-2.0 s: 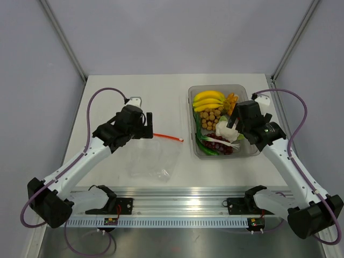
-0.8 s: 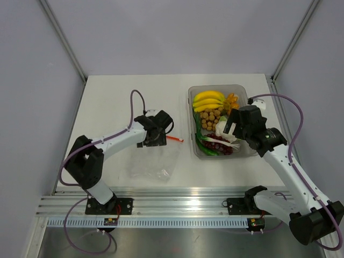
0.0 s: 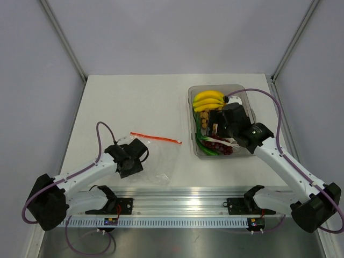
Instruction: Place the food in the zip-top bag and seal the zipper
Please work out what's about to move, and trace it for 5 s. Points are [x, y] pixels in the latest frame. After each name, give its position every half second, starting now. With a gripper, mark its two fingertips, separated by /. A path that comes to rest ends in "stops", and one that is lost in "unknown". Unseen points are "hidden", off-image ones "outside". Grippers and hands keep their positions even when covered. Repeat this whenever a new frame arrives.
clear zip-top bag with orange zipper: [151, 157] [160, 147] [164, 145] [163, 142] [151, 134] [147, 135] [151, 134] [151, 122] [152, 124] [156, 130] [159, 137]
robot's left gripper: [128, 174]/[138, 170] [134, 151]/[140, 151] [123, 134]/[141, 132] [137, 162]/[153, 155] [136, 150]/[136, 150] [137, 142]/[137, 142] [143, 133]/[143, 133] [142, 124]/[142, 124] [142, 124]/[142, 124] [136, 127]/[151, 134] [140, 124]/[157, 125]
robot's right gripper: [207, 129]/[226, 129] [199, 132]/[218, 131] [177, 138]/[194, 133] [177, 132]/[195, 128] [174, 133]/[192, 129] [173, 128]/[188, 127] [176, 126]/[190, 127] [167, 123]/[177, 127] [166, 122]/[169, 126] [172, 121]/[172, 121] [176, 133]/[176, 133]

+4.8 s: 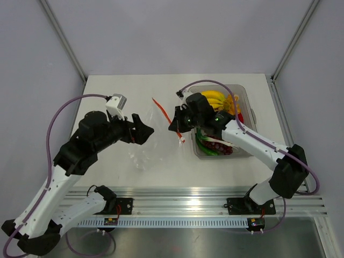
clear zip-top bag with orange zipper: [156, 136] [165, 139] [166, 135] [165, 135] [163, 136] [161, 141] [158, 145] [153, 141] [151, 140] [153, 140] [155, 138]
robot's left gripper: [136, 124]/[153, 129] [152, 129]/[166, 123] [163, 127]/[174, 118] [164, 120]/[172, 113] [164, 120]/[171, 114] [168, 119]/[169, 118] [167, 124]/[167, 124] [166, 124]/[166, 124] [166, 124]/[166, 124] [163, 125]/[163, 125] [163, 125]/[163, 125]
robot's right gripper: [170, 128]/[170, 128] [182, 133]/[182, 133] [180, 129]/[180, 129] [178, 131]/[178, 131] [178, 132]/[178, 132] [178, 132]/[178, 132] [172, 129]/[183, 125] [170, 136]/[180, 133] [172, 136]/[174, 135] [177, 135]/[177, 135] [178, 134]/[178, 134]

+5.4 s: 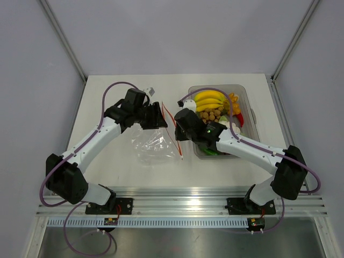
clear zip-top bag with orange zipper: [156, 137] [158, 134] [160, 129] [163, 123] [163, 125] [162, 126] [160, 125] stops
robot's left gripper: [159, 127]/[167, 125] [169, 135]/[172, 134] [168, 125]/[168, 125] [167, 123]/[167, 123] [170, 131]/[170, 131] stops
robot's right gripper: [177, 132]/[177, 132] [175, 131]/[175, 131] [179, 129]/[179, 129] [184, 121]/[184, 121] [187, 127]/[189, 127] [185, 123]/[197, 124] [220, 107]/[234, 112] [233, 117]/[245, 119] [229, 110]/[242, 110] [230, 111]/[238, 110] [236, 108]/[236, 108]

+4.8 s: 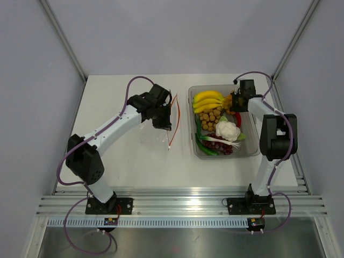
clear zip-top bag with orange zipper: [160, 125] [162, 121] [166, 118] [168, 120] [167, 121] [170, 121] [172, 123] [171, 127] [170, 130] [175, 126] [173, 124]
orange ginger root: [231, 104] [240, 96] [216, 102] [195, 111] [188, 114] [194, 109] [196, 109] [192, 114] [188, 120] [174, 131] [170, 131]
robot's left gripper: [171, 129]/[171, 129] [171, 126]/[171, 126] [176, 122]/[176, 122] [181, 123]/[181, 123] [178, 122]/[178, 122] [182, 122]/[182, 122] [183, 126]/[183, 126] [183, 126]/[183, 126] [184, 126]/[184, 126] [183, 125]/[183, 125] [180, 122]/[180, 122]
robot's right gripper: [234, 110]/[234, 110] [240, 104]/[241, 104] [220, 112]/[221, 112] [194, 126]/[195, 126] [190, 124]/[192, 124] [194, 122]/[196, 122] [198, 117]/[200, 117] [193, 124]/[195, 124] [185, 125]/[193, 125] [196, 116]/[207, 116] [233, 104]/[243, 110]

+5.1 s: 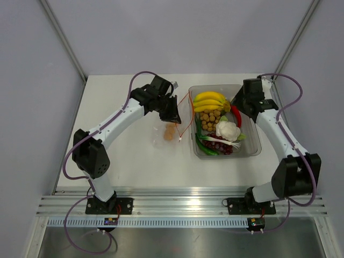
cream egg: hidden hidden hidden hidden hidden hidden hidden [209, 101] [190, 108] [184, 117] [177, 125]
robot's right gripper: [234, 103]/[244, 109] [232, 96]/[242, 105] [232, 96]/[241, 104] [233, 96]/[240, 103] [234, 98]/[240, 104] [236, 97]/[242, 104] [234, 99]/[241, 105] [209, 102]/[217, 106] [184, 110]/[193, 111] [181, 109]/[191, 111] [185, 104]/[195, 106]

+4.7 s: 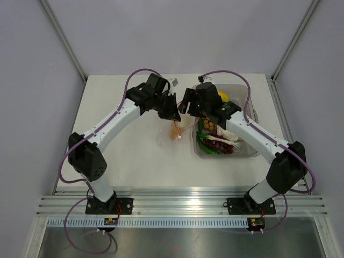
clear zip-top bag with orange zipper: [176, 125] [174, 123] [172, 122] [171, 121] [171, 121] [171, 122] [171, 122] [175, 121] [175, 123] [174, 128] [171, 132]
orange ginger root: [175, 131] [172, 131] [169, 131] [169, 131] [169, 131] [168, 131] [167, 131] [174, 130] [174, 132] [171, 135] [167, 140]
cream egg: [184, 121] [172, 127] [160, 132] [159, 133] [159, 133] [157, 132] [157, 132] [164, 132] [163, 134] [160, 137] [156, 141]
white cauliflower with green leaves: [230, 130] [230, 130] [230, 130] [230, 130] [230, 130] [230, 129] [233, 122] [230, 110] [218, 109] [205, 112] [193, 115]
robot's right gripper: [179, 108]/[192, 110] [202, 99]/[212, 102] [226, 122]/[242, 128] [227, 125]/[243, 131] [223, 123]/[239, 128] [232, 126]/[233, 126] [238, 121]/[239, 121] [239, 106]/[241, 106] [204, 96]/[206, 96] [198, 105]/[200, 105] [191, 111]/[193, 112]

